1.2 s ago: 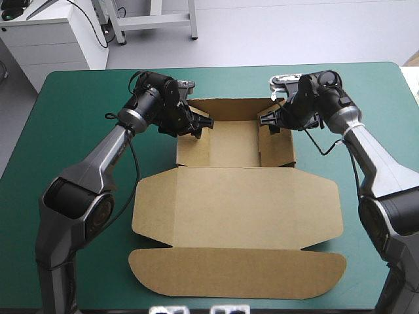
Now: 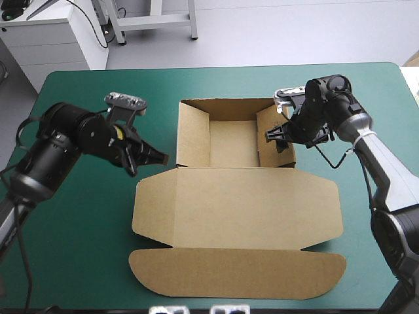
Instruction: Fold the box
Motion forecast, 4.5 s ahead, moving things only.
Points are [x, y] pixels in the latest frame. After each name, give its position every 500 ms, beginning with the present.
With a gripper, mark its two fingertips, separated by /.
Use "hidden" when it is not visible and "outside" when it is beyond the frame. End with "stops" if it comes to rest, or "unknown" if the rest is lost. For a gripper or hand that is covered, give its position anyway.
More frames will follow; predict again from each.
brown cardboard box: [237, 200] [237, 199] [240, 194] [305, 139] [368, 143] [361, 148] stops
left gripper: [133, 177]/[129, 169] [122, 196]/[118, 192] [107, 218]/[103, 216] [106, 218]/[102, 217] [106, 218]/[102, 217] [106, 219]/[102, 217] [107, 219]/[103, 217] [109, 221]/[105, 219] [113, 223]/[110, 221] [114, 224]/[110, 221]
right gripper: [280, 152]/[307, 147] [273, 160]/[299, 155] [283, 159]/[289, 159] [340, 101]/[346, 101] [417, 123]/[418, 125] [410, 133]/[417, 137] [406, 119]/[418, 127] [377, 108]/[403, 114] [316, 154]/[341, 146] [321, 183]/[351, 172]

